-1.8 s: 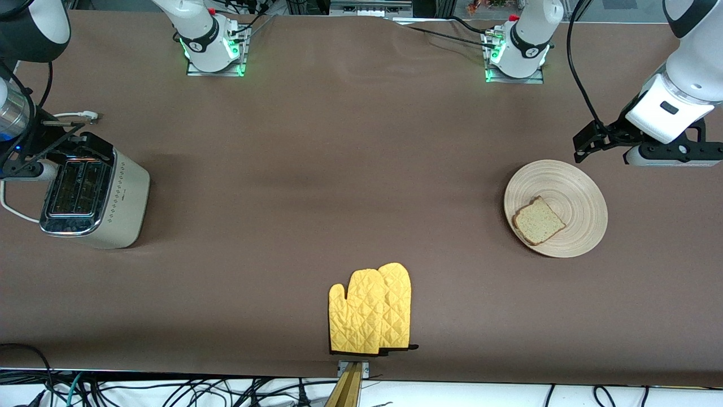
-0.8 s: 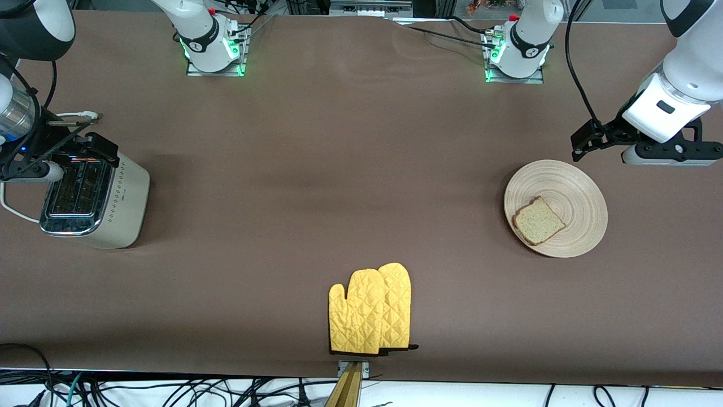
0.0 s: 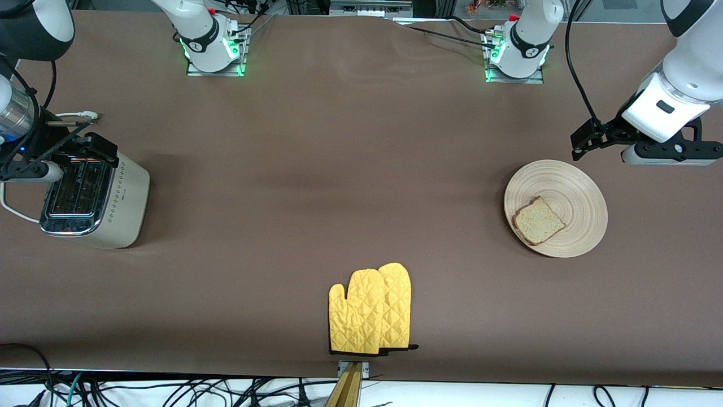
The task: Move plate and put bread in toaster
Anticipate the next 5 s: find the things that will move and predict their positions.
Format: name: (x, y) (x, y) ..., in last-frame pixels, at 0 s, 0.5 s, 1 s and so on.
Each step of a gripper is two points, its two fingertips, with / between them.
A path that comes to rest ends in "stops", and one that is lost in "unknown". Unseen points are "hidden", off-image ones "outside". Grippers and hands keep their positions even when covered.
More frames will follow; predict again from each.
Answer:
round wooden plate: (556, 208) (556, 208) (556, 208) (556, 208) (556, 208) (556, 208) (556, 208) (556, 208) (556, 208) (552, 207) (530, 206)
slice of bread: (539, 222) (539, 222) (539, 222) (539, 222) (539, 222) (539, 222) (539, 222) (539, 222) (539, 222) (536, 224) (513, 224)
robot's left gripper: (575, 156)/(620, 157) (575, 156)/(620, 157) (575, 155)/(619, 156) (575, 155)/(619, 155) (575, 155)/(619, 155) (589, 168)/(630, 169) (608, 198)/(634, 202) (615, 216)/(627, 224) (606, 225)/(609, 229) (589, 217)/(589, 218) (583, 212)/(583, 212)

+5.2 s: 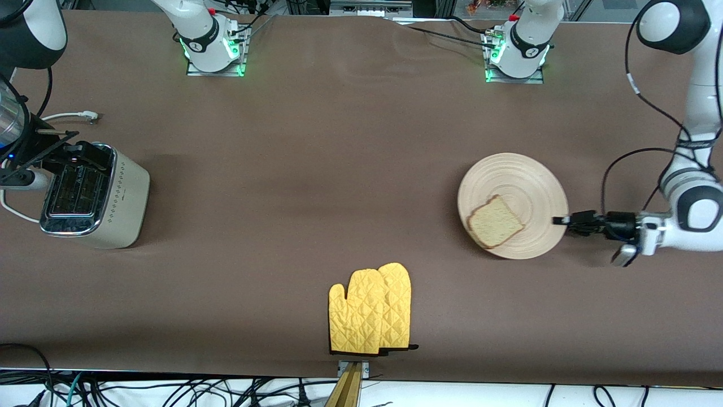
round wooden plate: (513, 206) (430, 198) (381, 183) stops
slice of bread: (495, 223) (409, 211) (358, 191) stops
robot's left gripper: (555, 220)/(555, 221) (465, 221)/(465, 223) (412, 206)/(413, 208) (420, 207)/(424, 215) (472, 202)/(486, 221) (515, 190)/(549, 209) (575, 151)/(624, 156) (571, 154)/(615, 157) (584, 158)/(629, 160) (591, 162)/(636, 163) (591, 160)/(636, 161)
robot's right gripper: (64, 171)/(108, 172) (69, 175)/(112, 176) (80, 178)/(122, 179) (97, 182)/(138, 181) (188, 200)/(226, 192) (247, 212)/(281, 205) (286, 215)/(317, 206) (320, 208)/(350, 197) (324, 210)/(353, 199) (325, 209)/(353, 198) (329, 206)/(357, 195)

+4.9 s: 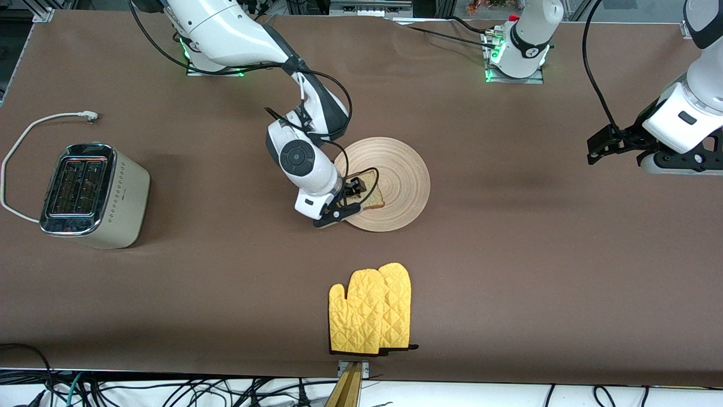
slice of bread: (357, 192) (358, 192) (359, 191) (360, 191) (362, 191) (359, 190) (322, 186) (276, 180) (184, 169) (102, 166) (76, 177)
robot's right gripper: (329, 206)/(357, 195) (332, 205)/(355, 196) (334, 205)/(353, 197) (336, 205)/(349, 200) (343, 202)/(345, 201) (344, 201)/(345, 201) (332, 194)/(334, 194) (256, 183)/(258, 183) (153, 166)/(155, 166) (60, 160)/(62, 160) (34, 171)/(36, 171)

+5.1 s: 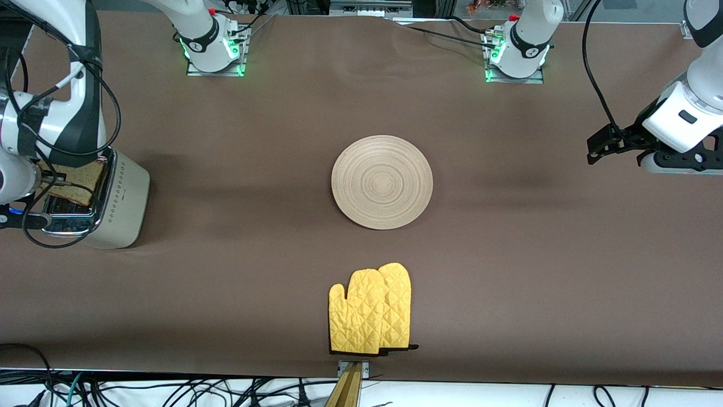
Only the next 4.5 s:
slice of bread: (72, 180) (70, 187) (73, 191) (77, 193) stops
robot's right gripper: (34, 173)/(37, 173) (30, 181)/(33, 182) (32, 191)/(34, 191) (46, 195)/(49, 195) (42, 196)/(62, 197) (33, 197)/(82, 200) (81, 203)/(123, 202) (104, 197)/(143, 192) (57, 188)/(101, 183) (56, 173)/(101, 170)

